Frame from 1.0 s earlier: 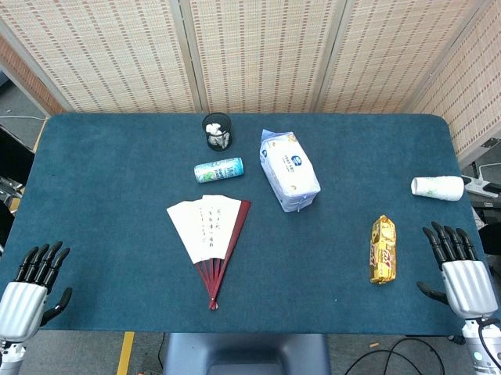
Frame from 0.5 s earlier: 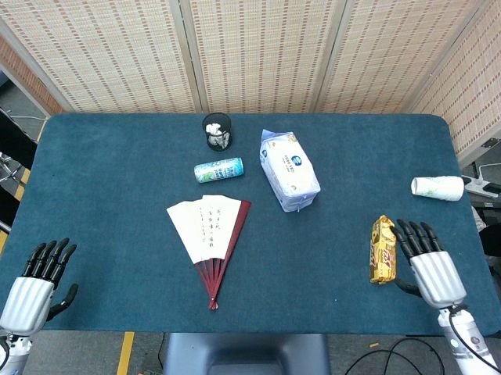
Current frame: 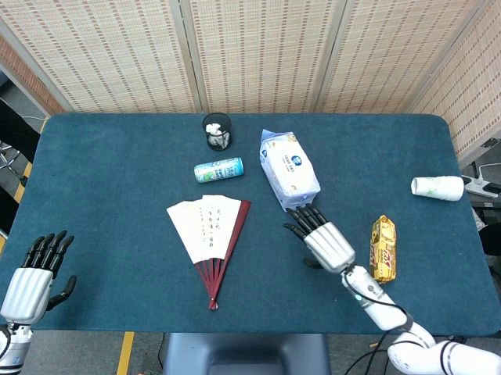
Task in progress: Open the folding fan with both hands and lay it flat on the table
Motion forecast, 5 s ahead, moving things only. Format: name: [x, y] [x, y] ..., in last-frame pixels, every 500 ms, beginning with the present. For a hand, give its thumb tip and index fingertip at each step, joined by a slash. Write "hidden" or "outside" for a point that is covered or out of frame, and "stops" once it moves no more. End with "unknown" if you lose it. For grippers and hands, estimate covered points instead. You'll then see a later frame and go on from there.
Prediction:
white folding fan with red ribs: [210, 238] [210, 238] [210, 238] [208, 238] [204, 233] [195, 229] [177, 233] [168, 230] [161, 229] [158, 230] [153, 230]
left robot hand: [74, 277]/[73, 237] [72, 275]/[71, 235] [70, 274]/[69, 234] [68, 274]/[66, 233] [67, 273]/[63, 232] [76, 272]/[75, 236] [99, 270]/[105, 247] [123, 277]/[130, 231] [147, 250]/[147, 227] [149, 247]/[142, 228] [143, 243]/[136, 223]
right robot hand: [305, 260]/[284, 225] [258, 255]/[241, 231] [231, 248]/[221, 236] [223, 248]/[213, 235] [217, 243]/[207, 232] [205, 235]/[195, 220] [185, 228]/[174, 209] [173, 225]/[165, 203] [167, 224]/[160, 203] [163, 225]/[157, 205] [159, 225]/[154, 205]

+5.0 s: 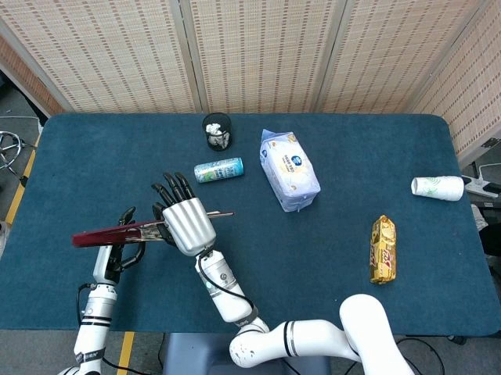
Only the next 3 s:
white folding fan with red ribs: [153, 230] [163, 216] [175, 210] [171, 212] [196, 227] [212, 240] [214, 243]
left robot hand: [143, 243]/[136, 223] [116, 225]/[98, 204] [99, 223]/[97, 211] [104, 230]/[102, 218] [107, 245]/[111, 223] [107, 256]/[109, 224] [109, 266]/[106, 228]
right robot hand: [159, 225]/[154, 205] [175, 214]/[173, 194] [200, 218]/[192, 198] [225, 234]/[211, 211] [245, 255]/[228, 235] [261, 266]/[244, 242] [294, 265]/[276, 233]

